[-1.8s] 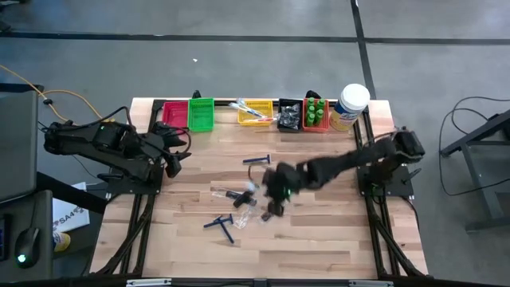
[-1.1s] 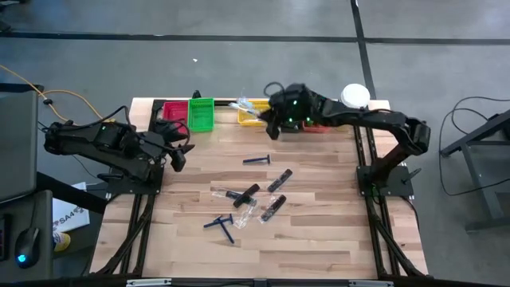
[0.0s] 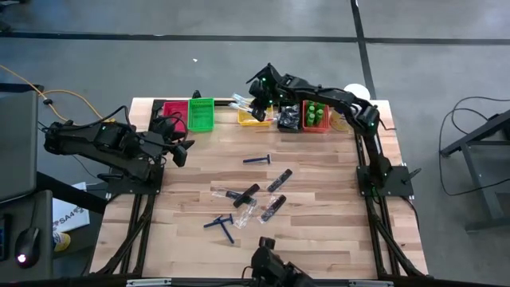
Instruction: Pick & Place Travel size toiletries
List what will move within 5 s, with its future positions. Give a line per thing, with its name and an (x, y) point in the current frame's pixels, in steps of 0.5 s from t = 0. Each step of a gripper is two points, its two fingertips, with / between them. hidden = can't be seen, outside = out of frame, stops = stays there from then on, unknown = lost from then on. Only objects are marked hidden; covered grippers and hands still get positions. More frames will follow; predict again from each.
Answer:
robot's right gripper: (250, 106)/(250, 106) (250, 106)/(251, 105) (252, 109)/(253, 108) (253, 109)/(256, 105) (262, 107)/(262, 107) (266, 115)/(266, 115) (266, 114)/(266, 114) (264, 114)/(264, 114) (266, 116)/(266, 116) (271, 127)/(271, 126) (279, 166)/(279, 159)

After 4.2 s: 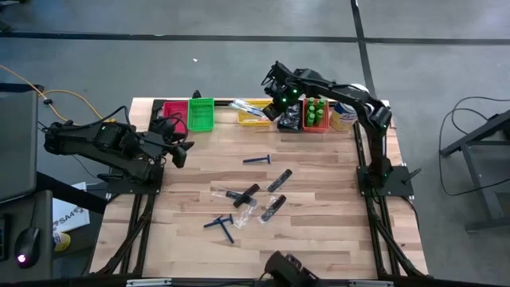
blue disposable razor: (257, 160) (257, 160) (257, 160) (257, 160) (257, 160) (257, 160) (257, 160) (261, 162) (256, 152) (240, 136) (229, 125)
robot's left gripper: (188, 136)/(194, 142) (185, 137)/(191, 144) (179, 139)/(185, 146) (176, 138)/(182, 145) (176, 138)/(182, 145) (176, 138)/(182, 145) (176, 138)/(182, 144) (177, 140)/(183, 146) (193, 140)/(199, 148) (218, 126)/(223, 137) (225, 116)/(229, 127)
robot's right gripper: (267, 118)/(268, 117) (278, 143)/(279, 142) (275, 174)/(274, 164) (272, 179)/(272, 170) (262, 162)/(261, 153) (264, 164)/(263, 156) (265, 164)/(264, 159) (266, 163)/(266, 162) (264, 157)/(264, 156) (242, 140)/(242, 138) (233, 131)/(233, 129)

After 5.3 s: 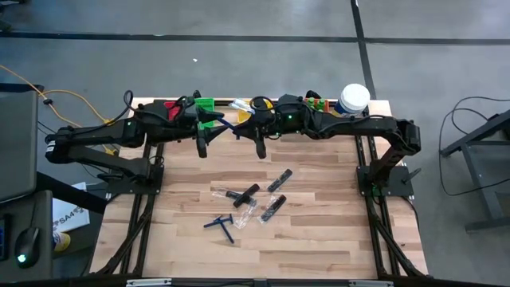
blue disposable razor: (229, 126) (228, 126) (228, 130) hidden hidden (174, 115) (177, 117) (180, 118) hidden hidden (182, 120)
robot's left gripper: (226, 115)/(229, 125) (232, 120)/(233, 125) (232, 125)/(232, 126) (214, 109)/(215, 110) (179, 101)/(180, 102) (171, 107)/(172, 107) (174, 109)/(176, 109) (172, 111)/(178, 112) (170, 113)/(177, 113) (181, 120)/(187, 121) (204, 153)/(206, 158)
robot's right gripper: (233, 131)/(233, 130) (233, 133)/(233, 131) (233, 135)/(233, 131) (247, 125)/(250, 113) (259, 108)/(263, 96) (260, 104)/(264, 92) (260, 106)/(264, 93) (259, 110)/(262, 97) (261, 114)/(264, 101) (267, 105)/(272, 94) (282, 112)/(286, 103)

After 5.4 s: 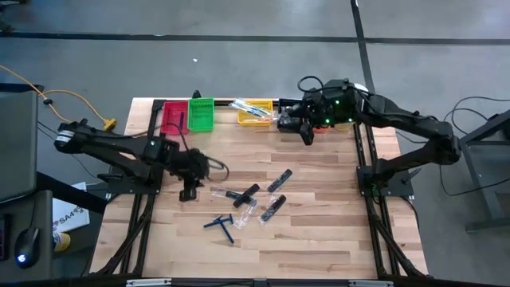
blue disposable razor: (219, 222) (219, 222) (219, 222) (219, 222) (219, 222) (220, 222) (219, 222) (219, 216) (219, 210) (211, 193) (194, 156)
blue disposable razor: (225, 230) (225, 230) (225, 230) (225, 230) (225, 230) (223, 231) (218, 232) (220, 225) (223, 218) stops
robot's left gripper: (204, 179)/(204, 185) (207, 190)/(208, 201) (225, 207)/(225, 217) (227, 214)/(227, 224) (228, 214)/(228, 224) (227, 215)/(228, 225) (226, 218)/(227, 223) (227, 214)/(227, 216) (226, 209)/(227, 211) (222, 193)/(223, 194) (205, 146)/(206, 147)

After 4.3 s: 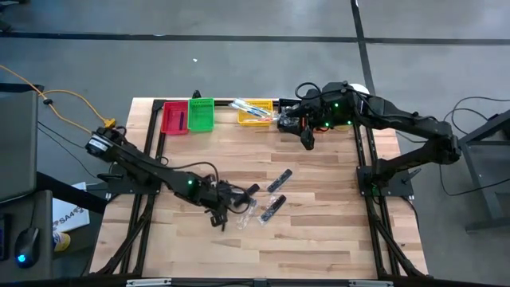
blue disposable razor: (218, 207) (201, 170) (183, 134) (173, 116) (172, 118) stops
robot's left gripper: (225, 203)/(226, 205) (214, 166)/(215, 167) (185, 121)/(187, 122) (175, 106)/(177, 106) (173, 110)/(175, 111) (172, 112)/(178, 114) (173, 110)/(181, 112) (184, 122)/(193, 124) (199, 160)/(208, 162) (214, 197)/(223, 197) (222, 208)/(231, 210)

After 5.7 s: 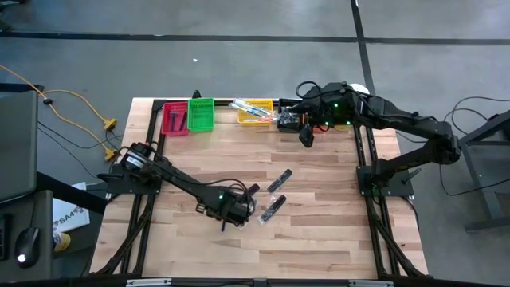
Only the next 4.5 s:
blue disposable razor: (225, 216) (220, 212) (213, 199) (198, 157) (186, 136) (176, 118) stops
robot's left gripper: (219, 215)/(227, 218) (223, 219)/(223, 219) (213, 203)/(213, 203) (199, 152)/(199, 152) (179, 119)/(180, 119) (177, 116)/(178, 117) (176, 116)/(180, 117) (182, 114)/(187, 115) (200, 141)/(205, 143) (210, 168)/(214, 171)
robot's right gripper: (284, 124)/(288, 112) (285, 126)/(289, 113) (286, 126)/(290, 114) (285, 125)/(289, 112) (284, 124)/(288, 112) (284, 119)/(289, 107) (284, 119)/(289, 107) (287, 123)/(293, 112) (288, 141)/(294, 131) (277, 175)/(282, 165)

